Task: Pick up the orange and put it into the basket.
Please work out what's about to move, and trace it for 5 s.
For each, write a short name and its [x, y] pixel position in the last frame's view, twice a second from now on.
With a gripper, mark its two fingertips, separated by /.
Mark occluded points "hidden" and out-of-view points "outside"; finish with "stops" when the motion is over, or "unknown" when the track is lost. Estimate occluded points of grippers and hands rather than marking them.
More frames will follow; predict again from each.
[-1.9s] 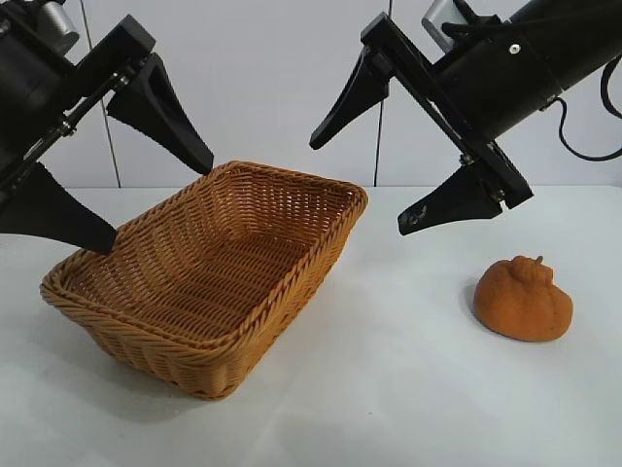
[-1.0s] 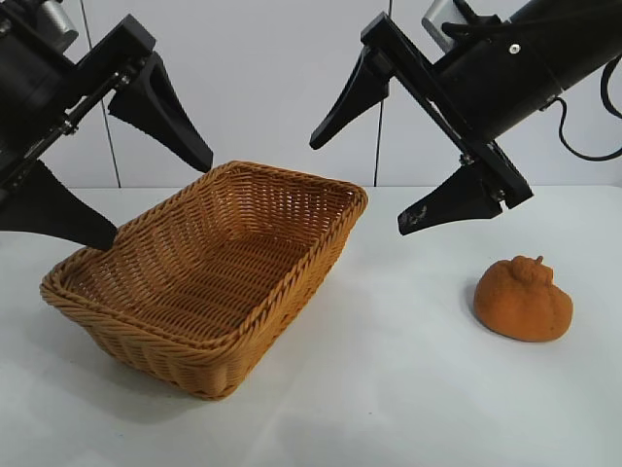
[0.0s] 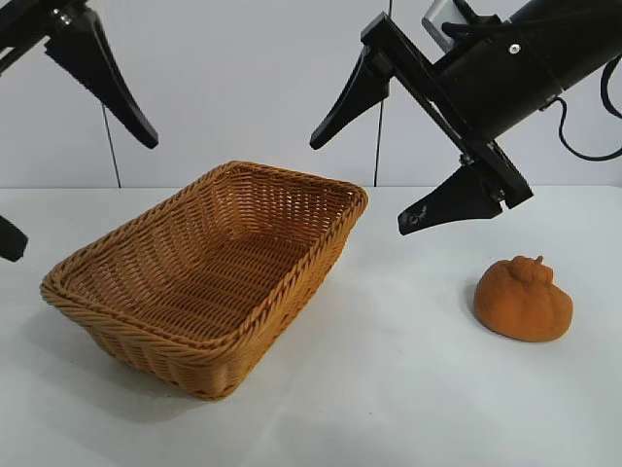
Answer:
woven wicker basket: [206, 277] [206, 277] [206, 277] [206, 277] [242, 277] [239, 235] [239, 248] [254, 280] [263, 294] stops
left gripper: [155, 145]/[21, 253] [142, 190]/[5, 286] [163, 290]/[51, 385] [153, 329]/[87, 397] [147, 329]/[132, 356] [125, 269]/[116, 289] [112, 269]/[97, 277] [126, 279]/[111, 280] [137, 294]/[123, 294] [173, 274]/[88, 298] [116, 193]/[19, 206]

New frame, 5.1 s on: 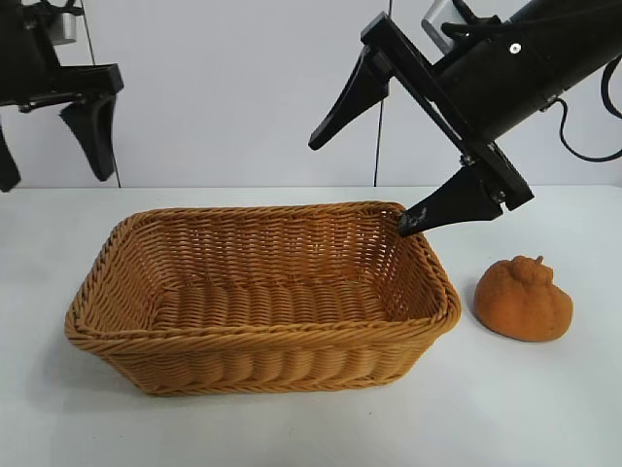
soft orange fruit: [523, 300] [523, 300] [523, 300] [523, 300] [523, 300] [523, 300] [523, 300] [524, 300] [527, 303] [528, 296] [538, 197]
left gripper: [105, 179]/[8, 190] [5, 182]/[0, 190] outside outside outside outside outside outside outside outside outside
right gripper: [311, 147]/[400, 229] [311, 148]/[400, 230] [311, 148]/[400, 230] [311, 148]/[400, 231] [310, 134]/[399, 219] [331, 112]/[426, 183] [418, 157]/[527, 189] [473, 207]/[582, 228] [466, 294]/[570, 307] [515, 296]/[543, 291] [529, 197]/[554, 193]

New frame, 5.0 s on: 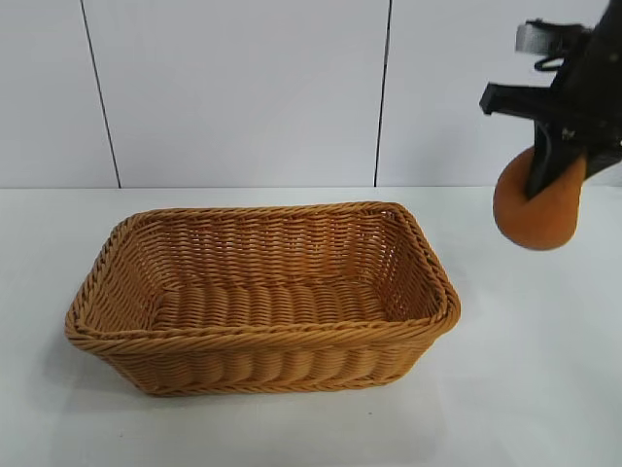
soft orange fruit: [538, 197] [455, 178] [327, 239] [256, 278] [250, 289] [247, 296] stops
right gripper: [529, 197]/[554, 193] [444, 176]/[469, 174] [320, 239]/[344, 235] [247, 282]/[271, 278] [238, 182]/[317, 182] [293, 110]/[399, 111] [500, 92]/[604, 96] [558, 93]/[620, 99] outside outside outside

